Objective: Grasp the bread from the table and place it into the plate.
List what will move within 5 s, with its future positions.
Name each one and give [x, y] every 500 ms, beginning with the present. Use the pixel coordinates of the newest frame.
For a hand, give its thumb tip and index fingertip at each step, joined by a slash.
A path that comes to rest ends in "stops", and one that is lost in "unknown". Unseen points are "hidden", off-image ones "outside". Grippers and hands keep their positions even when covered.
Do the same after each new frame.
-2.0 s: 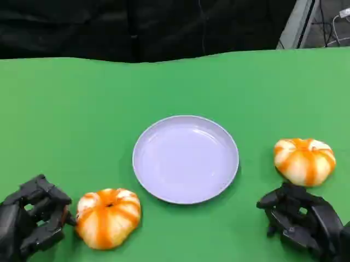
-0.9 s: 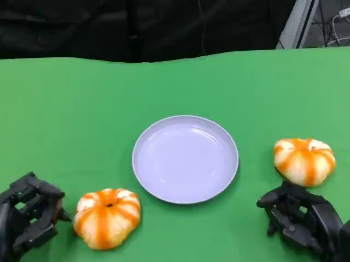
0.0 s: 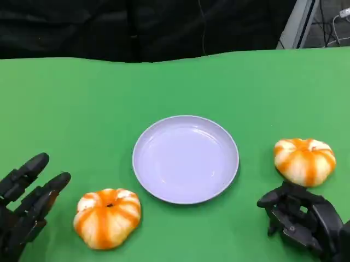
orange-striped bread bun: [108, 218] [108, 218] [108, 218] [106, 216] [105, 214] [104, 213] [103, 213] [101, 212] [100, 207] [101, 199] [102, 186]
left robot hand: [55, 193]/[46, 155] [61, 199]/[54, 151] [81, 210]/[74, 152] [92, 228]/[91, 168] [103, 246]/[109, 184] [106, 250]/[117, 189] [105, 247]/[120, 186] [104, 240]/[119, 192] [103, 229]/[113, 198] [107, 224]/[114, 200] [109, 214]/[116, 194]

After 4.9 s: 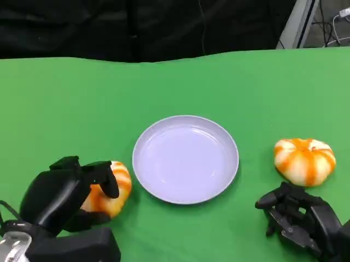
orange-striped bread bun: [101, 190] [105, 175] [113, 155] [144, 145] [175, 152] [185, 149] [183, 147] [186, 164] stops
left robot hand: [108, 218]/[115, 196] [112, 205]/[119, 186] [118, 188]/[127, 171] [147, 179]/[157, 162] [177, 182]/[187, 165] [188, 176]/[197, 158] [186, 172]/[195, 154] [192, 175]/[208, 131] [197, 162]/[201, 106] [172, 131]/[172, 72] [107, 142]/[110, 80]
right robot hand: [269, 211]/[256, 206] [268, 210]/[255, 205] [268, 210]/[255, 205] [266, 209]/[253, 204] [265, 209]/[252, 204] stops

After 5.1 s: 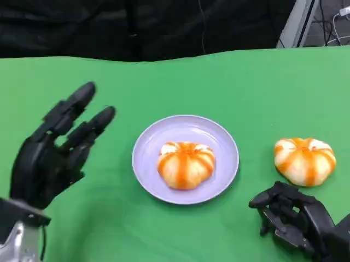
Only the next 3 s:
left robot hand: [89, 145]/[92, 83] [54, 176]/[50, 122] [45, 193]/[38, 145] [64, 202]/[55, 162] [66, 204]/[73, 178] [63, 207]/[75, 191] [55, 211]/[66, 203]

